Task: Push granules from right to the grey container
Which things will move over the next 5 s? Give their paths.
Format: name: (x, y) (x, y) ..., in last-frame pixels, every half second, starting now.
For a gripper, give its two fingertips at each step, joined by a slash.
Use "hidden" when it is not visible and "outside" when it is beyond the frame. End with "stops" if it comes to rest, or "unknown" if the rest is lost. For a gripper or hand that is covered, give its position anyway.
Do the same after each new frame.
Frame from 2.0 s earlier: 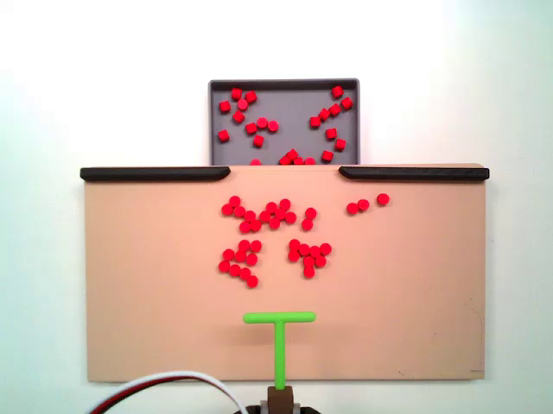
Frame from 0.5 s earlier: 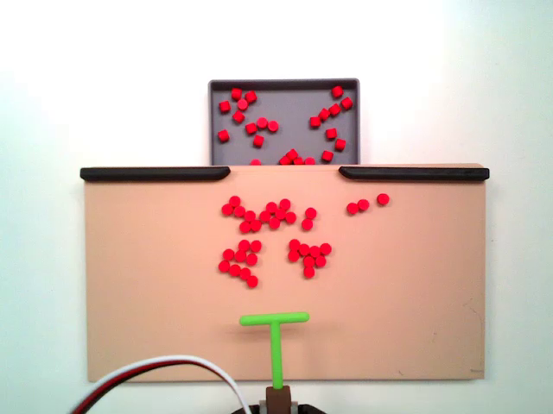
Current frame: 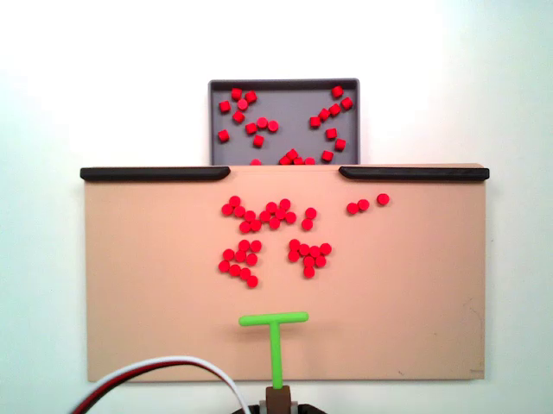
green T-shaped pusher tool: (276, 356) (276, 356) (289, 362) (397, 406) (463, 353) (472, 277) (449, 254) (440, 247) (435, 231) (425, 227) (415, 226)
red cylindrical granule: (383, 199) (383, 199) (383, 199) (383, 199) (383, 199) (383, 199) (383, 199) (383, 199) (383, 199) (377, 198) (370, 196)
black robot gripper: (263, 402)/(295, 403) (263, 402)/(295, 403) (289, 412)/(320, 403) outside (494, 387)/(507, 359) (500, 307)/(512, 279) (479, 280)/(489, 253) (469, 272)/(479, 245) (465, 256)/(475, 229) (454, 250)/(463, 224) (444, 248)/(452, 222)

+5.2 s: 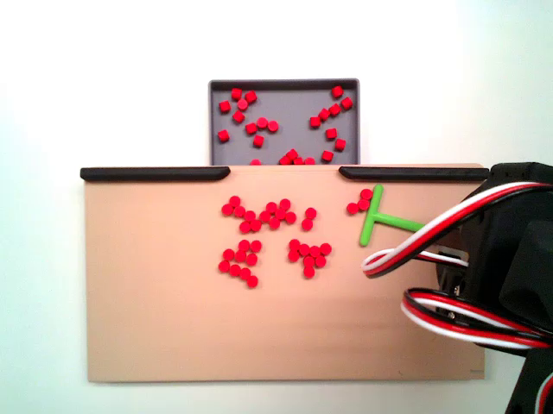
green T-shaped pusher tool: (411, 226) (399, 223) (387, 220) (378, 218) (372, 217) (369, 215) (365, 213) (362, 210) (358, 204) (354, 199) (347, 193)
red cylindrical granule: (366, 194) (354, 191) (342, 187) (333, 185) (327, 185) (323, 184) (319, 183) (314, 183) (314, 182) hidden (306, 169)
red cylindrical granule: (363, 204) (351, 201) (340, 198) (331, 197) (325, 197) (321, 196) (317, 195) (313, 194) hidden hidden (294, 182)
red cylindrical granule: (352, 209) (344, 209) (337, 209) (328, 208) (323, 208) (319, 207) (315, 206) (310, 204) hidden hidden (288, 192)
red cylindrical granule: (310, 213) (310, 213) (310, 213) (310, 213) (310, 213) (308, 213) (306, 212) (304, 212) hidden hidden (292, 209)
black robot gripper: (440, 248)/(448, 222) (429, 244)/(436, 218) (417, 240)/(423, 214) (409, 238)/(415, 212) (403, 236)/(409, 210) (399, 235)/(405, 209) (395, 233)/(402, 208) (391, 232)/(398, 207) (384, 229)/(394, 205) (376, 226)/(388, 202) (366, 222)/(381, 199)

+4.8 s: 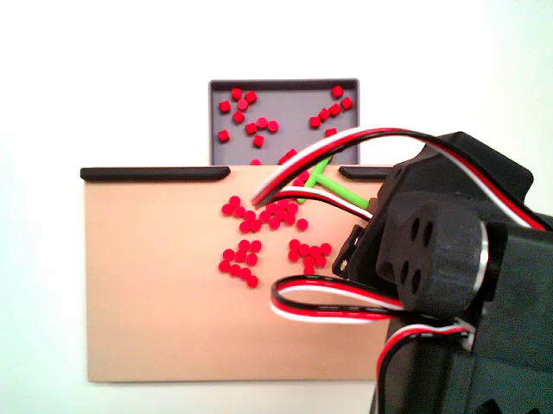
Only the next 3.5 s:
green T-shaped pusher tool: (349, 196) (343, 189) (333, 183) (320, 191) (302, 269) (309, 347) (310, 362) (310, 361)
red cylindrical granule: (303, 176) (311, 156) (321, 130) stops
red cylindrical granule: (298, 184) (289, 173) (285, 148) (280, 152) stops
red cylindrical granule: (292, 154) hidden (277, 140) (274, 136) stops
black robot gripper: (371, 223)/(384, 200) (359, 219)/(375, 198) (343, 217)/(364, 197) (323, 230)/(349, 216) (289, 313)/(325, 311) (294, 396)/(331, 396) (294, 411)/(330, 412) (293, 410)/(328, 412)

